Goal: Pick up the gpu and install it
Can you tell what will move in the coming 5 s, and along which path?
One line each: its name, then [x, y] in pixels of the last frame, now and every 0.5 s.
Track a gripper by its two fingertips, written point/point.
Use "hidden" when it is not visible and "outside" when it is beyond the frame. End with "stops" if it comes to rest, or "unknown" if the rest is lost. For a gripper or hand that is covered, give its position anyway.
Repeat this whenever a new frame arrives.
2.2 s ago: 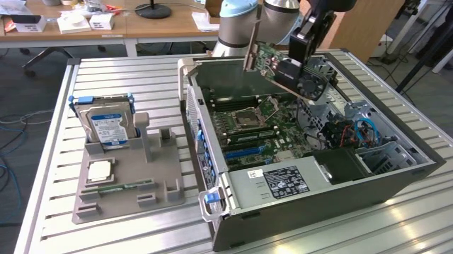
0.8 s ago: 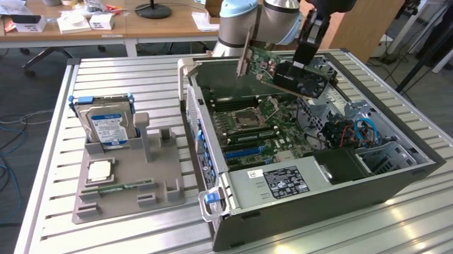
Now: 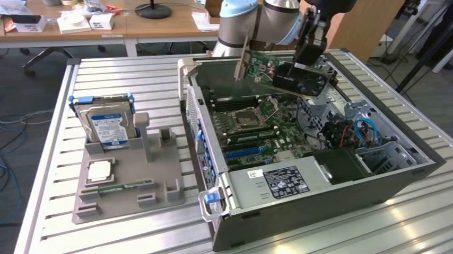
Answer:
green graphics card with black cooler: [282, 73] [281, 74] [280, 75] [279, 76] [278, 77] [277, 77] [277, 78] [277, 78] [277, 79] [276, 81] [275, 84]
gripper: [294, 72]/[293, 77] [293, 72]/[293, 77] [292, 72]/[294, 78] [292, 72]/[294, 78] [291, 73]/[294, 78] [291, 73]/[294, 79] [291, 73]/[294, 79] [291, 73]/[294, 79] [290, 74]/[294, 80] [289, 77]/[293, 83] [288, 81]/[292, 86]

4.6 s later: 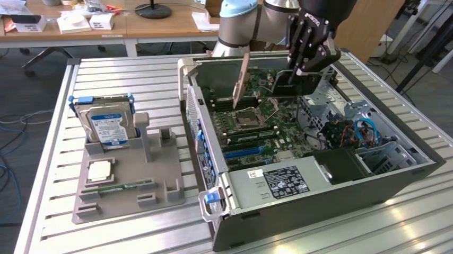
green graphics card with black cooler: [276, 81] [275, 84] [274, 86] [274, 87] [273, 88] [273, 89] [273, 90] [273, 92] [272, 93] [272, 95] [271, 99]
gripper: [289, 78]/[293, 83] [288, 81]/[291, 87] [288, 81]/[291, 87] [287, 82]/[291, 88] [287, 84]/[291, 89] [287, 84]/[291, 90] [286, 85]/[290, 91] [286, 87]/[289, 93] [286, 88]/[289, 93] [285, 89]/[289, 95] [284, 93]/[288, 99]

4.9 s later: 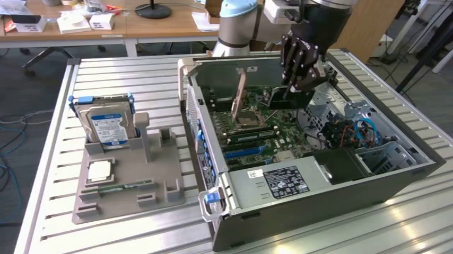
green graphics card with black cooler: [271, 98] [271, 101] [269, 103] [269, 105] [268, 108] [266, 110] [265, 113] [264, 115] [263, 118] [263, 120] [262, 122]
gripper: [284, 92]/[288, 98] [284, 95]/[287, 101] [283, 98]/[286, 103] [282, 100]/[285, 105] [280, 102]/[283, 108] [279, 105]/[282, 111] [277, 108]/[281, 114] [276, 111]/[279, 116] [275, 113]/[278, 119] [274, 115]/[277, 121] [274, 117]/[277, 122]

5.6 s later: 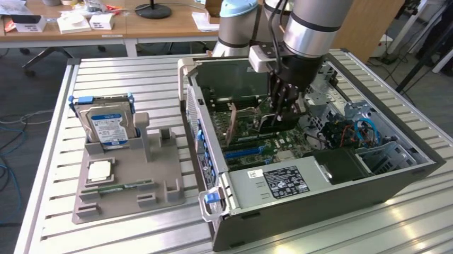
green graphics card with black cooler: [261, 123] [260, 126] [260, 127] [260, 127] [259, 128] [258, 129] [256, 130] [255, 131] [255, 133] stops
gripper: [273, 119]/[276, 125] [272, 121]/[275, 127] [271, 123]/[274, 128] [271, 123]/[274, 128] [269, 123]/[272, 129] [267, 123]/[270, 129] [266, 124]/[269, 130] [265, 127]/[268, 133] [264, 129]/[267, 135] stops

